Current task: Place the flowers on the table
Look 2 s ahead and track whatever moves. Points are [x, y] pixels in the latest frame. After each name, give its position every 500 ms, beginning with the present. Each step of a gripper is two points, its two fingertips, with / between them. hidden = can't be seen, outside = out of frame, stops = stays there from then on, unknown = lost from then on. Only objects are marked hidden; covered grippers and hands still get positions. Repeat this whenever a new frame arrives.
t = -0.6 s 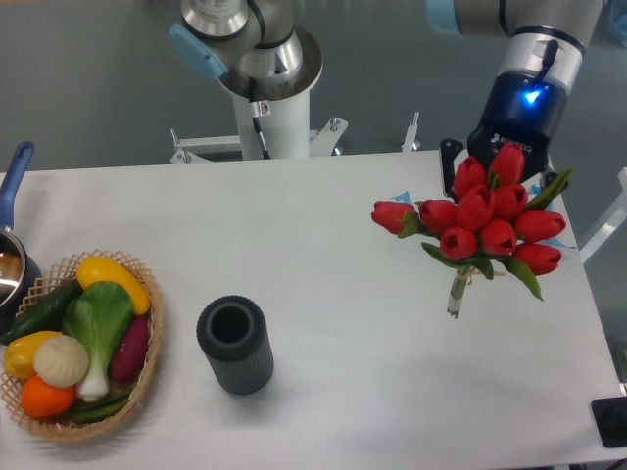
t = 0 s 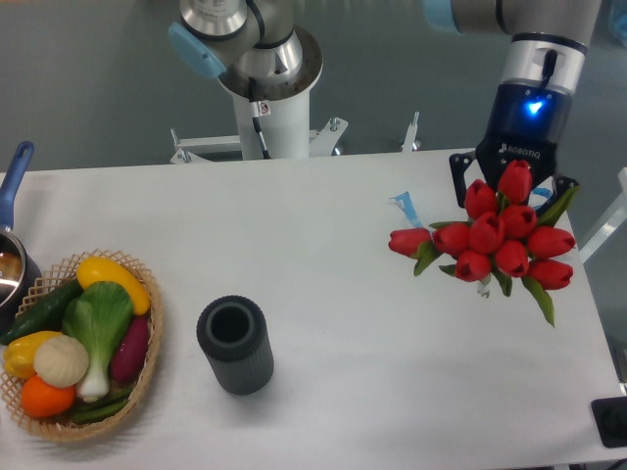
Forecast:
red tulip bouquet: [493, 241] [463, 284] [446, 309] [428, 334] [410, 358]
black two-finger gripper: [494, 228]/[513, 231] [464, 265]/[484, 268] [446, 292]/[465, 297] [427, 320]/[447, 325] [409, 347]/[428, 353]

